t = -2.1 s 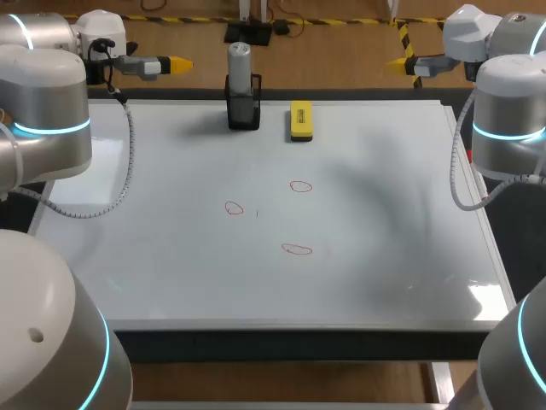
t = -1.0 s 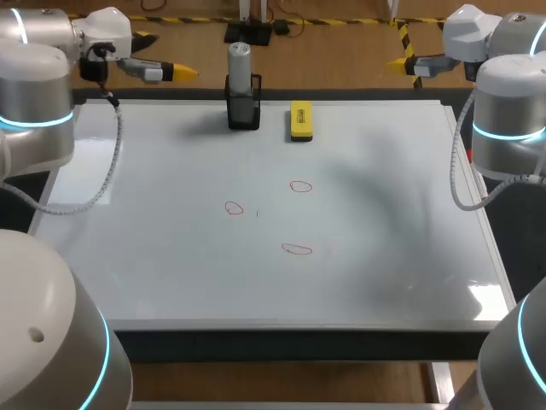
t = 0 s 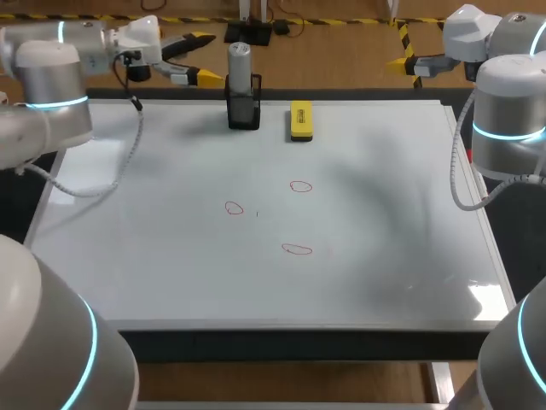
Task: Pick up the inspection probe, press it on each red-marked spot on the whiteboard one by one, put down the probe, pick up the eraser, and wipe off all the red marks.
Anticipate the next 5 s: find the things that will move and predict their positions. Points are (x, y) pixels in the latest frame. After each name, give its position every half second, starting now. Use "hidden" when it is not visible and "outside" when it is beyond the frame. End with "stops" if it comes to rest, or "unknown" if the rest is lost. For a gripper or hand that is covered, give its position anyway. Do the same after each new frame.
gray inspection probe: (241, 83) (241, 83) (241, 83) (241, 83) (241, 83) (242, 80) (242, 69) (240, 54) (234, 44) (211, 42) (182, 56)
robot's left gripper: (218, 55) (237, 58) (249, 59) (254, 62) (252, 61) (252, 57) (252, 44) (251, 28) (245, 13) (225, 6) (186, 28)

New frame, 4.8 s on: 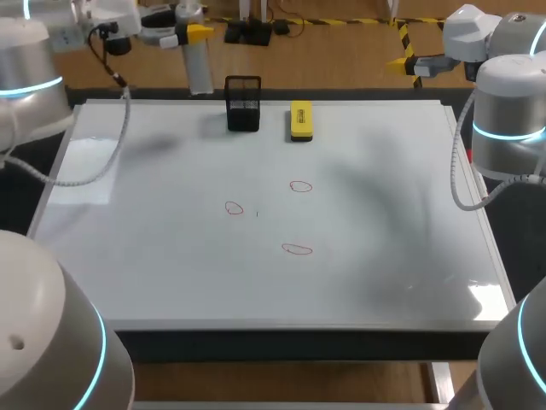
gray inspection probe: (195, 46) (161, 72) (148, 83) stops
robot's left gripper: (202, 19) (168, 43) (156, 55) stops
robot's right gripper: (414, 46) (414, 46) (414, 46) (406, 48) (366, 53) (336, 64) (328, 70) (327, 69) (322, 81) (315, 102) (308, 113)

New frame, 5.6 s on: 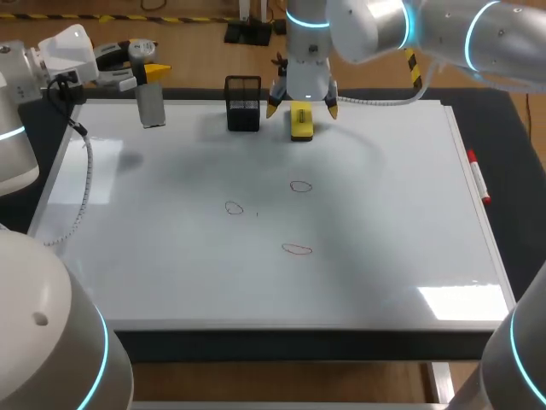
gray inspection probe: (148, 84) (148, 84) (148, 84) (148, 84) (148, 84) (148, 84) (152, 87) (175, 106) (199, 125) (215, 148) (223, 161)
yellow whiteboard eraser: (301, 121) (299, 119) (316, 114) (355, 118) (390, 128) (404, 138) stops
robot's left gripper: (155, 55) (155, 55) (155, 55) (155, 55) (155, 55) (155, 55) (155, 55) (176, 59) (209, 88) (222, 121) (231, 134)
robot's right gripper: (302, 117) (301, 114) (316, 109) (357, 110) (393, 124) (407, 133) stops

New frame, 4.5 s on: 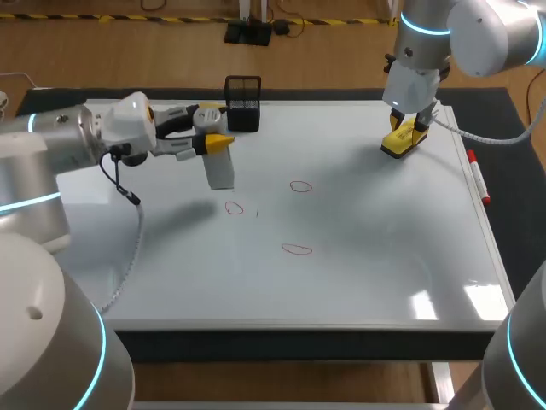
gray inspection probe: (215, 148) (223, 161) (227, 168) (227, 173) (228, 175) (227, 174) (227, 173) (206, 160) (181, 145) (155, 129) (143, 124)
robot's left gripper: (222, 121) (231, 134) (235, 142) (237, 147) (237, 149) (237, 149) (237, 147) (219, 126) (186, 102) (159, 97) (146, 94)

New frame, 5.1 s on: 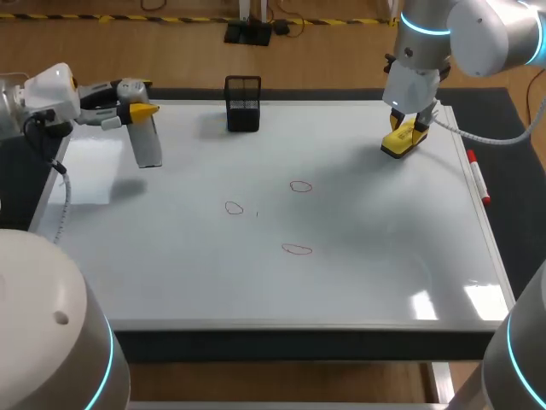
yellow whiteboard eraser: (404, 138) (363, 144) (305, 156) (260, 178) (227, 193) (214, 198) (218, 199) (233, 199) (244, 193) (268, 171) (320, 159)
robot's right gripper: (407, 133) (366, 140) (306, 152) (261, 173) (225, 189) (213, 194) (218, 195) (235, 195) (246, 191) (268, 165) (320, 149)

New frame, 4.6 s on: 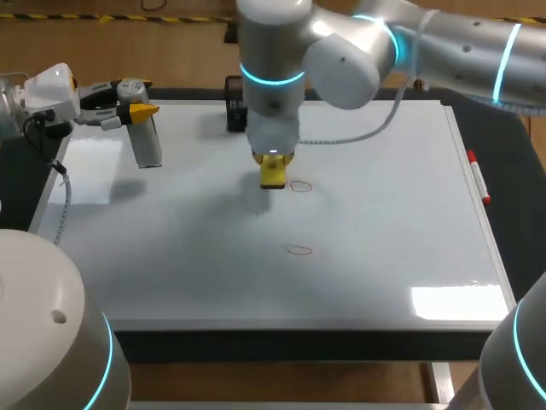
gray inspection probe: (141, 123) (141, 123) (141, 123) (141, 123) (145, 124) (177, 127) (226, 133) (274, 138) (296, 143) (300, 147) (301, 151)
yellow whiteboard eraser: (273, 166) (332, 158) (387, 152) (409, 152) stops
robot's left gripper: (146, 94) (146, 94) (146, 94) (146, 94) (146, 94) (184, 95) (240, 107) (285, 111) (310, 117) (313, 121) (314, 126)
robot's right gripper: (275, 160) (333, 149) (390, 147) (413, 147) stops

